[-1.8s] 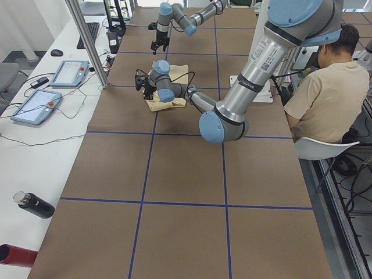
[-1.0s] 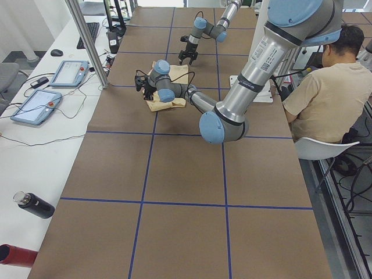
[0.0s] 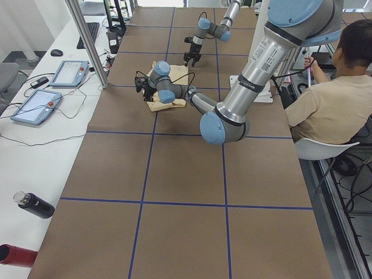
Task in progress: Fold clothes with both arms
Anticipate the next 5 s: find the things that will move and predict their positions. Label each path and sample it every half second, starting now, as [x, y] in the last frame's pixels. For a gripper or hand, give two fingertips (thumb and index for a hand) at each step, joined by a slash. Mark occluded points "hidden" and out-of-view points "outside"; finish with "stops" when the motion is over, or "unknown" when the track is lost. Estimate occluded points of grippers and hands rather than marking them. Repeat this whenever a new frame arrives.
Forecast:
pale yellow shirt: [169, 86] [169, 86] [169, 86] [169, 86] [169, 86] [169, 86] [169, 86] [173, 84] [179, 82] [187, 80] [195, 78]
long reacher stick: [309, 76] [314, 70] [321, 67] [329, 64] [331, 64] [328, 66] [324, 69] [323, 70] [324, 70] [326, 69] [328, 69]
hand on the left: outside [310, 85]/[312, 84] [319, 74]/[322, 71] [333, 55]/[337, 50] [339, 46]/[344, 40] [335, 48]/[339, 42] [331, 50]/[335, 44] [330, 51]/[334, 45] [332, 50]/[336, 44] [336, 50]/[340, 44] [340, 50]/[345, 43]
hand on the right: [309, 59]/[306, 58] [317, 60]/[317, 57] [323, 63]/[324, 60] [328, 68]/[328, 64] [329, 71]/[329, 68] [326, 73]/[326, 70] [322, 75]/[322, 72] [321, 76]/[321, 73] [322, 77]/[321, 74] stops
robot's left gripper: [145, 100]/[145, 97] [145, 101]/[144, 97] [145, 102]/[144, 98] [145, 102]/[145, 98] [145, 102]/[145, 99] [145, 102]/[145, 98] [145, 102]/[144, 98] [145, 102]/[144, 98] [145, 101]/[145, 98] [150, 95]/[150, 91] [160, 93]/[159, 88]
robot's right gripper: [186, 67]/[192, 67] [186, 67]/[192, 67] [189, 67]/[189, 67] [190, 65]/[190, 65] [190, 66]/[190, 66] [186, 67]/[192, 67] [188, 67]/[189, 67] [189, 65]/[189, 65] [208, 64]/[208, 64] [229, 66]/[231, 65] [224, 62]/[231, 59]

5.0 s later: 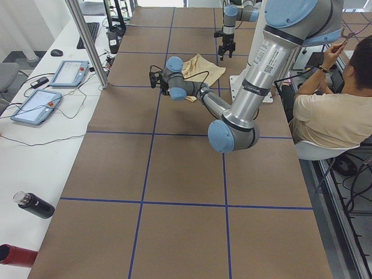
pale yellow shirt: [196, 77] [194, 78] [194, 78] [194, 78] [194, 78] [193, 78] [193, 78] [192, 78] [184, 87] [179, 92] [178, 94]
hand on the left: [340, 50]/[345, 43] [339, 52]/[343, 45] [338, 54]/[342, 47] [338, 55]/[342, 49] stops
hand on the right: [323, 79]/[321, 77] [322, 81]/[319, 79] [321, 82]/[318, 80] [320, 82]/[318, 81] [319, 84]/[317, 82] [319, 85]/[316, 83] [318, 85]/[315, 85] [318, 85]/[315, 86] stops
robot's left gripper: [162, 93]/[161, 88] [182, 96]/[181, 91] [191, 100]/[189, 94] [193, 101]/[191, 96] [194, 102]/[192, 97] [194, 102]/[192, 98] [193, 101]/[193, 100] [189, 100]/[189, 100] [163, 103]/[163, 103] [143, 101]/[143, 100] [144, 98]/[144, 92]
robot's right gripper: [222, 61]/[230, 59] [196, 58]/[205, 57] [183, 57]/[191, 56] [180, 58]/[189, 57] [179, 59]/[188, 58] [179, 59]/[187, 58] [179, 58]/[187, 57] [178, 58]/[187, 57] [178, 58]/[186, 57] [177, 58]/[186, 57] [181, 64]/[190, 63]

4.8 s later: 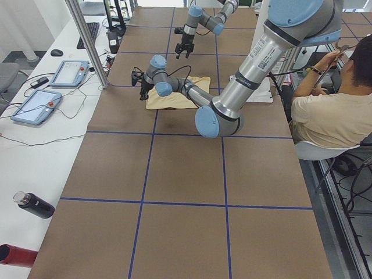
long reacher stick: [326, 72] [325, 72] [324, 71] [320, 72] [314, 73] [309, 74] hidden hidden hidden hidden hidden
hand on the left: [338, 57]/[343, 52] [336, 57]/[341, 52] [334, 57]/[339, 52] [326, 68]/[329, 64] [317, 82]/[317, 78] [307, 95]/[305, 93] [307, 97]/[305, 95] [308, 97]/[307, 94] [310, 96]/[308, 93] stops
hand on the right: [317, 87]/[313, 88] [317, 87]/[313, 88] [316, 87]/[312, 88] [314, 80]/[310, 81] [311, 72]/[307, 72] [309, 64]/[304, 63] outside outside outside outside outside
robot's left gripper: [141, 100]/[141, 95] [147, 97]/[146, 92] [147, 97]/[147, 92] [147, 97]/[147, 92] [147, 97]/[147, 92] [147, 97]/[147, 92] [147, 97]/[147, 92] [150, 97]/[149, 91] [174, 88]/[172, 82] [202, 98]/[198, 92] [214, 102]/[210, 96]
robot's right gripper: [178, 59]/[187, 59] [188, 70]/[198, 70] [198, 77]/[207, 76] [200, 80]/[209, 78] [199, 80]/[207, 79] [198, 82]/[205, 81] [200, 81]/[200, 81] [200, 79]/[201, 79] [204, 78]/[204, 78] [208, 76]/[208, 76] [209, 76]/[209, 76]

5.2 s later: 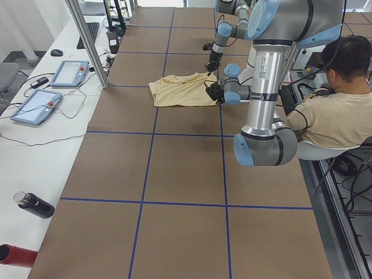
pale yellow shirt: [184, 91] [184, 91] [184, 91] [185, 91] [184, 90] [183, 90] [180, 90] [177, 89] stops
hand on the left: [313, 96]/[312, 94] outside outside outside outside [306, 101]/[302, 99] [308, 101]/[304, 99] [309, 101]/[306, 100] [309, 101]/[306, 100] [309, 101]/[306, 100] outside
robot's left gripper: [216, 103]/[212, 97] [219, 105]/[215, 100] [218, 104]/[216, 102] [219, 100]/[219, 100] [224, 86]/[223, 86] [201, 78]/[201, 78] [180, 86]/[180, 86] [164, 97]/[164, 97] [156, 107]/[152, 99] [148, 106]/[145, 96] [138, 117]/[141, 106]
robot's right gripper: [209, 76]/[209, 76] [209, 76]/[210, 76] [209, 76]/[210, 76] [210, 76]/[210, 76] [215, 68]/[215, 68] [198, 64]/[198, 64] [181, 70]/[181, 70] [165, 75]/[166, 75] [151, 78]/[158, 75] [141, 64]/[150, 60] [143, 39]/[149, 35]

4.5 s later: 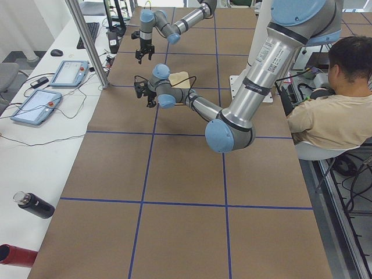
robot's left gripper: [148, 106]/[145, 96] [138, 117]/[141, 106] [120, 152]/[129, 141] [112, 179]/[124, 167] [114, 180]/[125, 166] [132, 177]/[143, 159] [137, 174]/[146, 155] [136, 175]/[146, 156] [136, 176]/[145, 157] [138, 178]/[146, 159] [139, 178]/[148, 159]
robot's right gripper: [141, 64]/[150, 60] [143, 39]/[149, 35] [153, 9]/[156, 4] [163, 0]/outside [165, 1]/outside [173, 7]/[174, 2] [177, 8]/[178, 4] [180, 9]/[181, 5] [182, 10]/[183, 6] stops

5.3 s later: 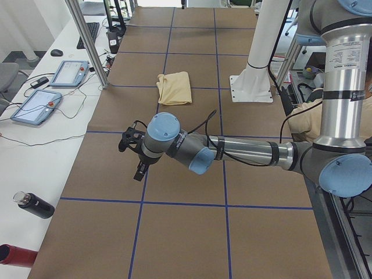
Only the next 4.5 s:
robot's left gripper: [138, 176]/[147, 157] [138, 175]/[148, 156] [141, 177]/[150, 158] [143, 178]/[151, 159] [143, 178]/[152, 158] [143, 176]/[151, 157] [143, 176]/[151, 156] [144, 175]/[153, 156] stops

